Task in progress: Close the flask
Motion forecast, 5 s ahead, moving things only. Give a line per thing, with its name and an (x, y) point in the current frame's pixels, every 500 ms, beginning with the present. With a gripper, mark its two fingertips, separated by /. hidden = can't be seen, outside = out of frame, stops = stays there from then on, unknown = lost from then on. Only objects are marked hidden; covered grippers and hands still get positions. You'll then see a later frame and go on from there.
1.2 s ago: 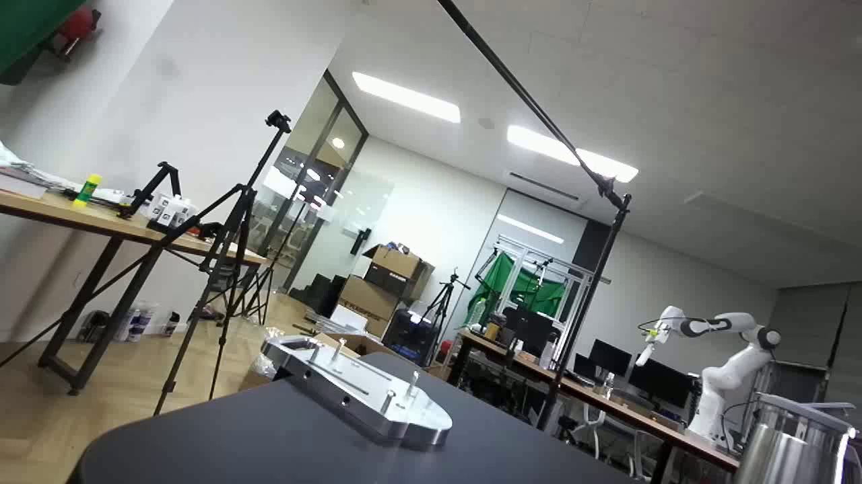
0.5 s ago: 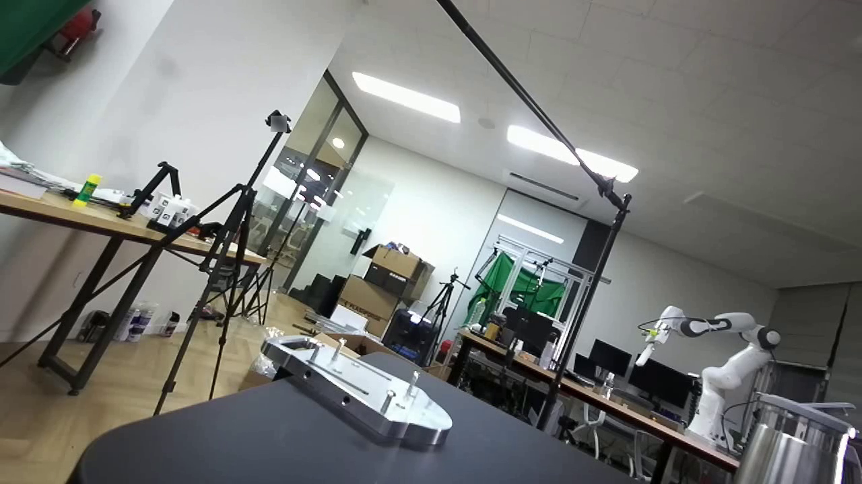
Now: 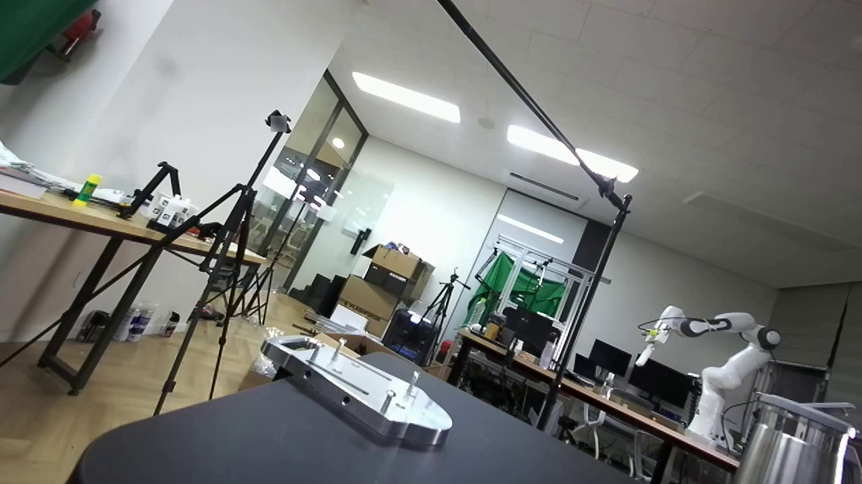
black robot gripper: outside outside outside outside outside outside outside outside (851, 358)/(858, 361) (838, 376)/(846, 380) (837, 390)/(845, 395)

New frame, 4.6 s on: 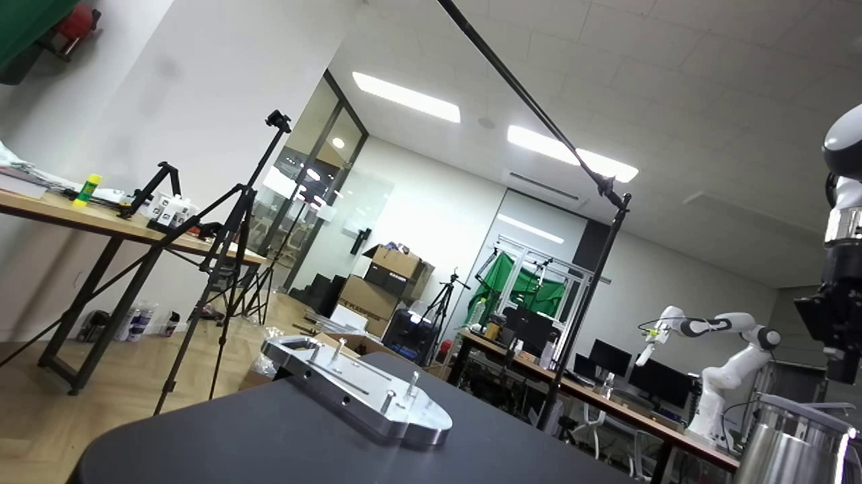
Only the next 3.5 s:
black robot gripper: (835, 379)/(843, 383) (837, 393)/(846, 398) (839, 407)/(848, 412) (838, 398)/(848, 403) (833, 342)/(842, 346) (829, 307)/(844, 315) (822, 293)/(857, 317) (819, 280)/(860, 290)

